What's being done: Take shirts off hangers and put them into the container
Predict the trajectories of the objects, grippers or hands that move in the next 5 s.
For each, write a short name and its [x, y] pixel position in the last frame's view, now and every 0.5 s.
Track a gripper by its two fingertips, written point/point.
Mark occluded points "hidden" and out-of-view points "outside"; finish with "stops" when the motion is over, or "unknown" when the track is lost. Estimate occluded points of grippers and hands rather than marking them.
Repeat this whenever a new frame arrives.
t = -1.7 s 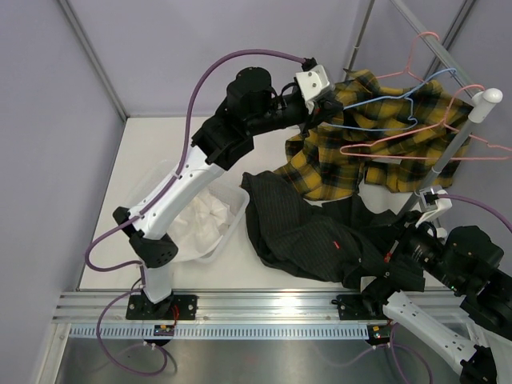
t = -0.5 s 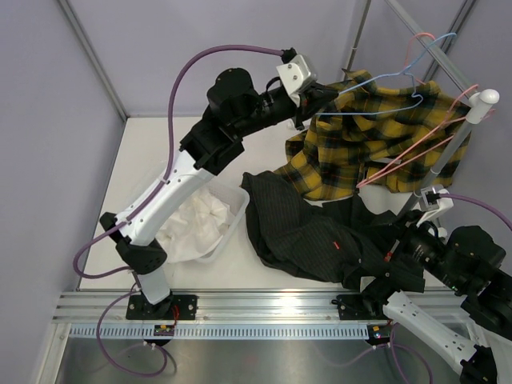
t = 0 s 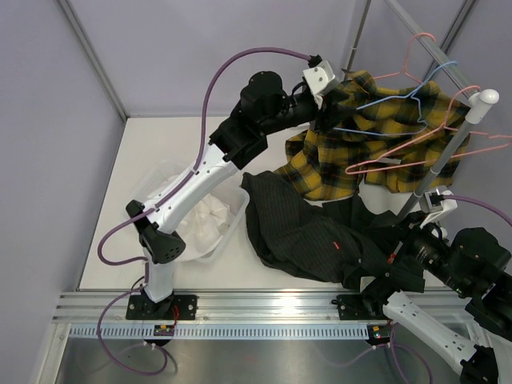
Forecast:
blue wire hanger: [392, 110] [395, 117] stops
black pinstriped shirt: [324, 236] [324, 236] [325, 236] [326, 236] [326, 235] [253, 148] [205, 130] [160, 137] [134, 126] [142, 113] [136, 127]
robot's left gripper: [349, 96]/[356, 109] [263, 151]/[274, 163] [299, 225]/[307, 233] [305, 237]/[320, 252] [311, 237]/[311, 237] [243, 113]/[243, 113] [163, 74]/[163, 74] [79, 34]/[79, 34] [60, 1]/[60, 1] outside [88, 25]/[88, 25]
robot's right gripper: [365, 228]/[365, 228] [353, 228]/[377, 221] [357, 229]/[380, 221] [361, 232]/[383, 224] [364, 234]/[385, 225] [371, 235]/[391, 225] [356, 232]/[377, 222] [338, 228]/[360, 219] [327, 217]/[349, 209] [317, 212]/[339, 202] [323, 216]/[345, 202]

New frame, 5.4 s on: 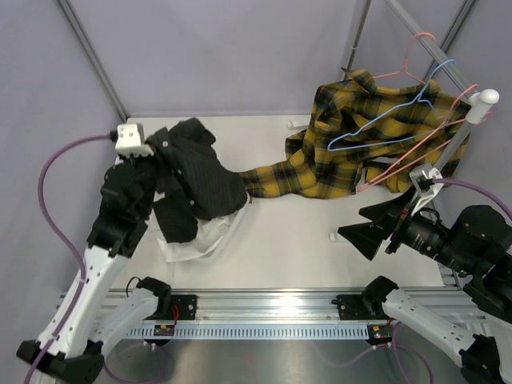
blue wire hanger: [396, 120] [396, 120] [396, 120] [396, 120] [396, 120] [396, 120] [396, 120] [400, 121] [406, 122] [413, 123] [415, 123]
black pinstriped shirt: [196, 180] [196, 198] [200, 206] [208, 202] stops
yellow plaid shirt: [368, 141] [368, 141] [368, 141] [368, 141] [368, 141] [368, 141] [369, 141] [370, 141] [370, 139] [370, 138] [352, 146]
pink wire hanger: [398, 84] [398, 84] [398, 84] [398, 84] [398, 84] [398, 84] [398, 84] [401, 83] [405, 79] [409, 75] [377, 83]
robot's left gripper: [161, 143]/[161, 143] [165, 191]/[165, 191] [188, 220]/[189, 219] [155, 221]/[178, 202] [235, 101]/[260, 113] [292, 79]/[306, 101] [320, 84]/[328, 111] [347, 107]/[351, 135] [350, 107]/[350, 107] [357, 107]/[357, 108] [339, 110]/[339, 111]
robot's right gripper: [339, 227]/[359, 209] [341, 231]/[359, 213] [395, 236]/[411, 210] [411, 239]/[429, 214] [414, 228]/[436, 206] [390, 224]/[414, 211] [378, 220]/[402, 210] [374, 219]/[398, 210] [378, 222]/[402, 213] stops

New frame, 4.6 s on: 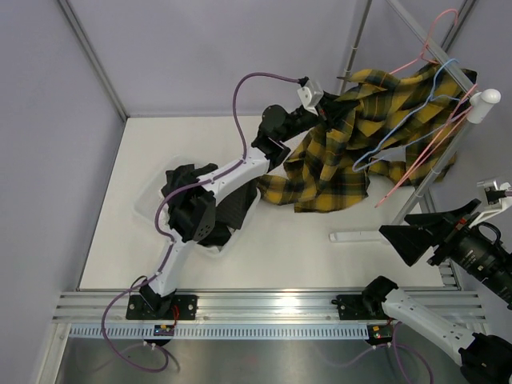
yellow plaid shirt: [370, 138] [346, 149] [314, 168] [293, 181] [286, 187] [285, 190] [296, 184] [299, 181] [303, 181] [308, 199] [307, 219]
pink wire hanger: [410, 74] [365, 87] [318, 113] [292, 132] [282, 140] [280, 143] [310, 132] [324, 129] [319, 127] [314, 130] [319, 144]
robot's left gripper: [357, 99]/[357, 100] [324, 120]/[325, 120] [268, 141]/[269, 141] [245, 168]/[245, 168] [235, 170]/[235, 170] [231, 170]/[236, 174] [235, 186]/[236, 187] [221, 188]/[221, 188] [241, 195]/[241, 195] [294, 227]/[294, 227] [224, 169]/[245, 192]
robot's right gripper: [382, 224]/[405, 214] [371, 222]/[397, 212] [302, 143]/[332, 136] [283, 105]/[312, 98] [275, 113]/[302, 106] [273, 113]/[273, 113] [310, 95]/[310, 95] [330, 98]/[330, 98] [343, 99]/[343, 99] [328, 83]/[328, 83] [332, 110]/[332, 110]

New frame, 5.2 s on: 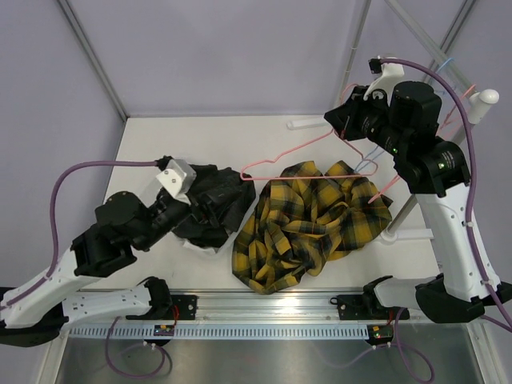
yellow plaid shirt: [306, 223] [306, 223] [306, 223] [306, 223] [306, 223] [306, 223] [306, 223] [306, 223] [306, 223] [306, 227] [280, 167]
pink wire hanger: [322, 152] [322, 159] [320, 160] [332, 131] [370, 94] [387, 86] [401, 90] [405, 90] [401, 95] stops
robot's left gripper: [218, 168]/[241, 190] [241, 170]/[262, 194] [270, 189]/[270, 189] [277, 150]/[277, 150] [328, 120]/[328, 120] [347, 102]/[347, 102] [318, 120]/[338, 140] [277, 164]/[300, 183] [267, 180]/[290, 193] [288, 206]/[302, 215] [281, 157]/[281, 157]
robot's right gripper: [329, 115]/[329, 115] [317, 122]/[317, 122] [320, 130]/[320, 130] [364, 168]/[364, 168] [344, 246]/[344, 246] [347, 266]/[347, 266] [355, 265]/[359, 259] [340, 255]/[357, 237] [350, 266]/[367, 246] stops

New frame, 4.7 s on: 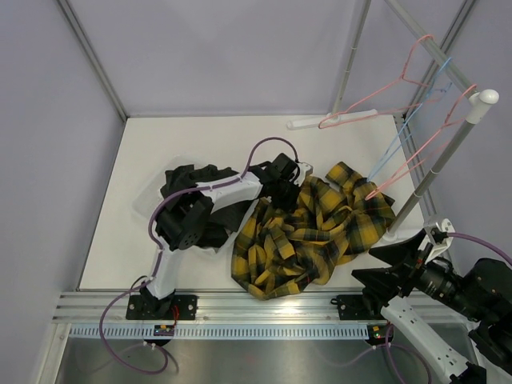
yellow plaid shirt: [307, 230] [255, 109] [210, 120] [165, 132] [129, 120] [143, 132] [133, 128] [170, 139] [177, 154] [182, 168] [191, 185]
pink wire hanger: [392, 94] [405, 90] [404, 92] [402, 94] [396, 96] [402, 94] [398, 93] stops
robot's left gripper: [293, 211]/[293, 211] [204, 23]/[204, 23] outside outside outside outside outside outside [164, 30]/[164, 30] [150, 84]/[150, 84] [169, 136]/[169, 136]
robot's right gripper: [353, 269]/[369, 249] [345, 264]/[361, 245] [318, 248]/[333, 234] [314, 244]/[328, 230] [310, 246]/[323, 232] [312, 247]/[325, 234] [305, 235]/[318, 223] [224, 226]/[238, 200] [201, 202]/[207, 190] [190, 224]/[190, 224] [191, 216]/[191, 216]

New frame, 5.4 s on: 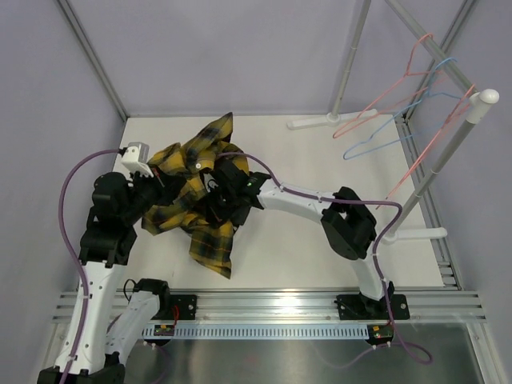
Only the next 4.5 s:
robot's left gripper: [184, 178]/[184, 178] [202, 183]/[203, 183] [200, 194]/[200, 194] [193, 191]/[193, 191] stops
robot's right gripper: [208, 221]/[208, 221] [212, 210]/[213, 208] [215, 143]/[216, 143] [245, 209]/[258, 198] [233, 248]/[244, 236] [223, 247]/[233, 236] [219, 244]/[229, 233] [217, 241]/[225, 234] [203, 209]/[203, 209] [207, 182]/[207, 182]

